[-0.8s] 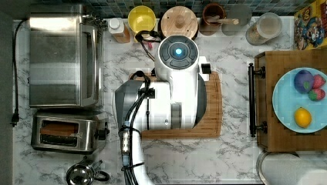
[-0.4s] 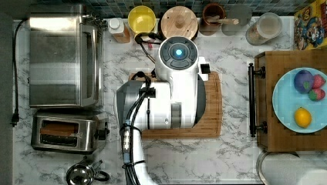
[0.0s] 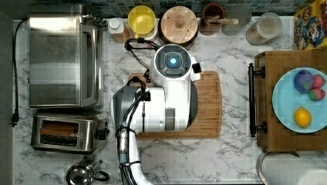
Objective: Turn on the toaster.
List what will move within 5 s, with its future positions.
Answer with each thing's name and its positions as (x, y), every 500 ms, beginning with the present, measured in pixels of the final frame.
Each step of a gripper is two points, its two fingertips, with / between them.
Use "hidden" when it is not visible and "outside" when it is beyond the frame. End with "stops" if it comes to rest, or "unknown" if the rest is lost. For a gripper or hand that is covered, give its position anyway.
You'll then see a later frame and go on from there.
gripper: (164, 88)/(160, 86) (149, 97)/(145, 95) (130, 110)/(125, 109) (110, 120)/(105, 120) (106, 130)/(102, 130) (98, 143)/(94, 143) (93, 140)/(88, 139) (103, 133)/(98, 133) (109, 134)/(105, 133) (109, 132)/(104, 131) (110, 131)/(106, 131)

